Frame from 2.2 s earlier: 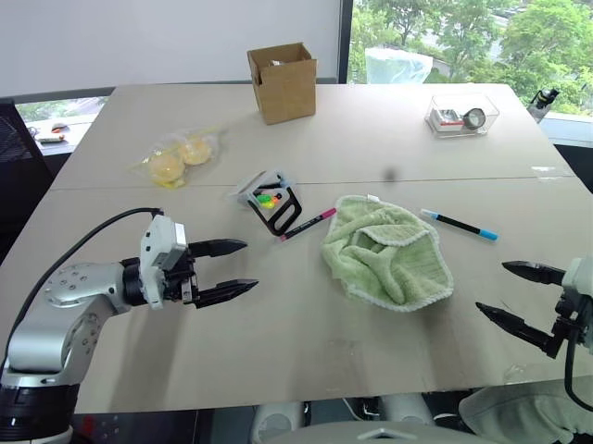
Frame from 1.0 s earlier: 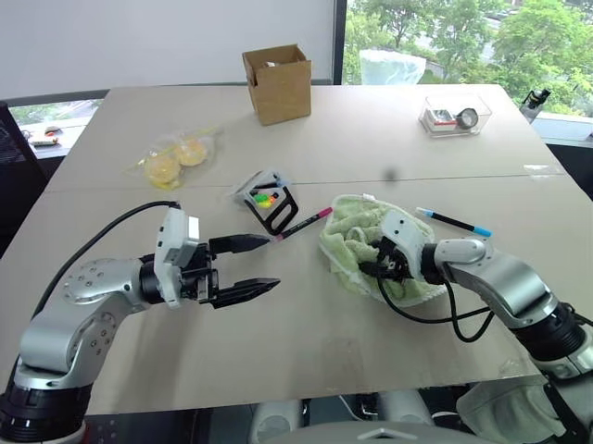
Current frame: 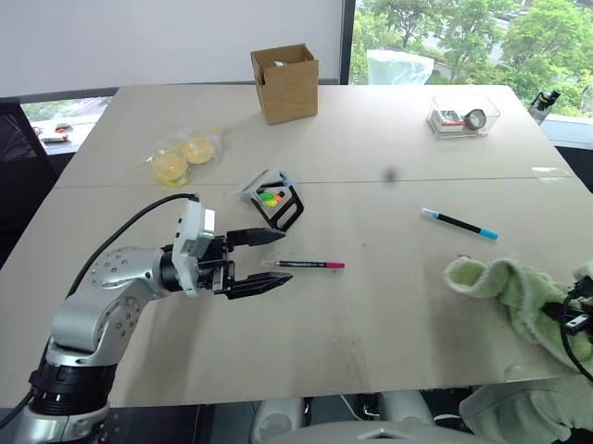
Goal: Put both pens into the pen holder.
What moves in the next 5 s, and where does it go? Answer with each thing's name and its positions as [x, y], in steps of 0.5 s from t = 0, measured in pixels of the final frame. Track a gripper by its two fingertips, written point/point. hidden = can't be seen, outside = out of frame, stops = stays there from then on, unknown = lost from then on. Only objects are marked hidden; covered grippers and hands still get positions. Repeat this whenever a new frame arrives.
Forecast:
green towel: [532, 300] [534, 282] [533, 285] stops
black pen with blue cap: [459, 224] [459, 224] [459, 224] [461, 224] [443, 217] [389, 201] hidden hidden hidden hidden hidden
left gripper: [285, 235]/[293, 276] [292, 230]/[301, 270] [299, 225]/[310, 265] [306, 220]/[319, 263] [328, 201]/[339, 235] [373, 168]/[378, 176] [372, 158]/[376, 162] [357, 150]/[362, 153] [343, 141]/[347, 145] [336, 148]/[341, 153] [315, 162]/[321, 167]
right gripper: [544, 303]/[541, 309] [548, 248]/[532, 265] [505, 199]/[476, 228] [459, 206]/[446, 224] [438, 211]/[435, 217] [383, 196]/[380, 201] [388, 193]/[381, 207] [415, 191]/[401, 219] [443, 188]/[421, 231] stops

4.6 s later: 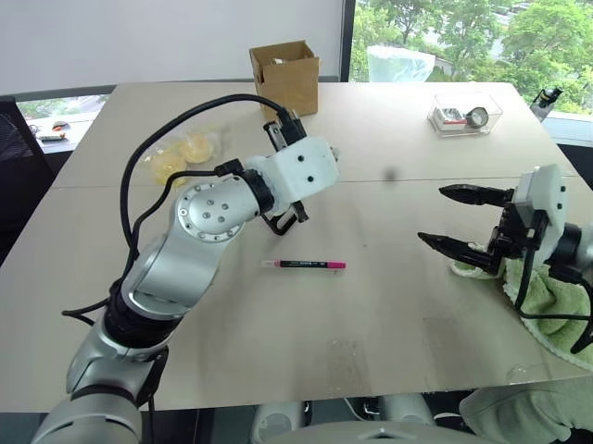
black pen with pink cap: [303, 265] [303, 265] [303, 265] [306, 267] [308, 269] [310, 271] [311, 272] [339, 252] [347, 216] [329, 179] [311, 142]
left gripper: [335, 150]/[339, 154] [310, 165]/[316, 170] [323, 178]/[340, 228] [325, 212]/[336, 246] [326, 246]/[331, 264] [329, 274]/[329, 279] [330, 278]/[327, 284] [358, 249]/[355, 255] [365, 204]/[365, 210] [345, 163]/[348, 169] [325, 123]/[331, 128]
right gripper: [438, 190]/[417, 233] [440, 190]/[418, 232] [442, 199]/[421, 241] [442, 215]/[422, 260] [443, 231]/[423, 278] [443, 245]/[424, 294] [447, 250]/[425, 298] [453, 249]/[428, 297] [455, 239]/[429, 287] [454, 225]/[430, 273] [453, 211]/[431, 260]

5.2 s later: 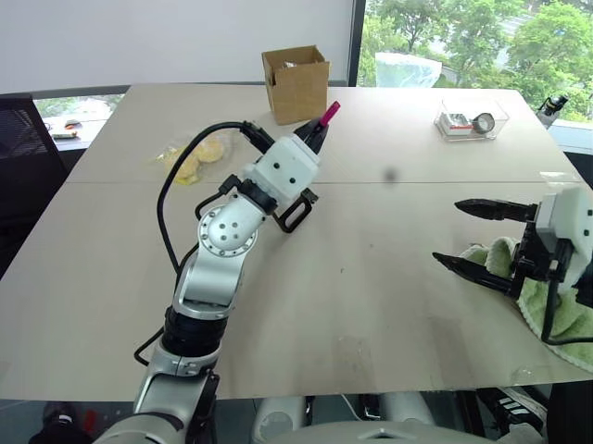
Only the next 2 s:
black pen with pink cap: [309, 139] [297, 164] [288, 177] [283, 187] [283, 187]
left gripper: [322, 118]/[329, 125] [312, 146]/[317, 152] [298, 147]/[313, 162] [292, 180]/[316, 211] [299, 245]/[313, 280]
right gripper: [454, 203]/[432, 253] [452, 201]/[430, 252] [449, 192]/[427, 245] [456, 212]/[436, 262] [470, 254]/[451, 296]

